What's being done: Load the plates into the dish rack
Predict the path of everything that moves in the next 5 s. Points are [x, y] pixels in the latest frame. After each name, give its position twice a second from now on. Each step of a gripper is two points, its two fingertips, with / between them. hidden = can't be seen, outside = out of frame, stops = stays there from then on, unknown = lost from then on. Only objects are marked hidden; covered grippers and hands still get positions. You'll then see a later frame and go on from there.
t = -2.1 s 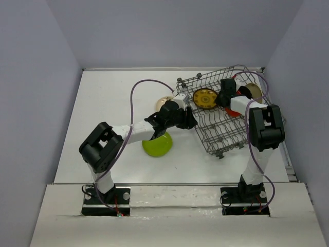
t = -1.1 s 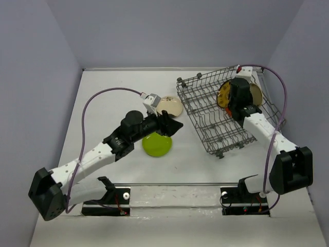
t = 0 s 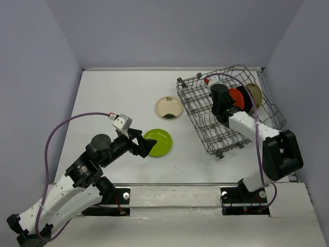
cream plate with dark patch: [169, 107] [169, 107] [169, 107] [169, 107] [169, 107] [169, 107] [169, 107] [167, 108] [160, 112] [169, 122] [185, 115]
robot's left gripper: [143, 131]/[157, 140] [143, 131]/[157, 140] [143, 131]/[158, 139] [144, 132]/[159, 140] [143, 132]/[159, 135] [143, 117]/[156, 112] [151, 108]/[161, 104] [158, 106]/[158, 106] [146, 112]/[147, 112] [154, 122]/[154, 122] [147, 122]/[158, 123]
robot's right gripper: [230, 96]/[230, 96] [227, 96]/[227, 96] [225, 97]/[227, 96] [224, 99]/[231, 98] [215, 94]/[227, 94] [202, 112]/[210, 111] [201, 112]/[208, 111] [200, 112]/[207, 111] [189, 122]/[197, 119] [180, 123]/[187, 121] [185, 118]/[185, 118]

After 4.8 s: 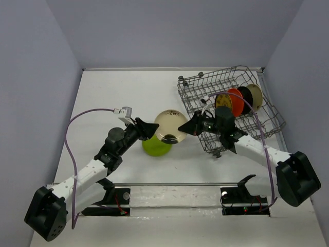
cream plate with dark patch: [171, 127] [205, 97] [217, 103] [214, 106] stops
lime green plate: [157, 143] [157, 143] [157, 143] [157, 143] [157, 143] [157, 143] [157, 143] [159, 143] [162, 137] [164, 136] [170, 128]
robot's left gripper: [153, 123]/[159, 124] [136, 120]/[149, 125] [134, 127]/[148, 134] [134, 127]/[148, 135] [133, 126]/[147, 132] [136, 129]/[150, 132] [135, 146]/[148, 142] [142, 146]/[148, 144] [146, 138]/[146, 138] [150, 135]/[150, 135] [141, 127]/[153, 129]
robot's right gripper: [178, 127]/[179, 127] [212, 99]/[212, 99] [222, 106]/[223, 107] [219, 108]/[220, 108] [214, 107]/[219, 106] [213, 103]/[224, 103] [211, 104]/[222, 105] [204, 110]/[214, 110] [189, 118]/[197, 115] [171, 132]/[177, 127] [173, 126]/[174, 126]

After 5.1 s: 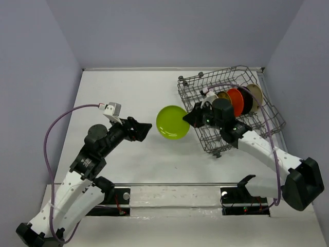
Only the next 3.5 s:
lime green plate: [173, 122] [211, 93] [210, 99] [206, 106] [207, 109] stops
robot's left gripper: [136, 121]/[150, 124] [130, 123]/[146, 128] [129, 123]/[144, 128] [128, 123]/[143, 127] [128, 123]/[144, 127] [126, 122]/[142, 125] [119, 120]/[136, 122] [114, 112]/[131, 115]
robot's right gripper: [183, 117]/[183, 117] [222, 91]/[222, 91] [217, 96]/[218, 96] [213, 100]/[213, 100] [211, 106]/[214, 105] [205, 101]/[220, 98] [215, 93]/[233, 92] [259, 114]/[274, 109]

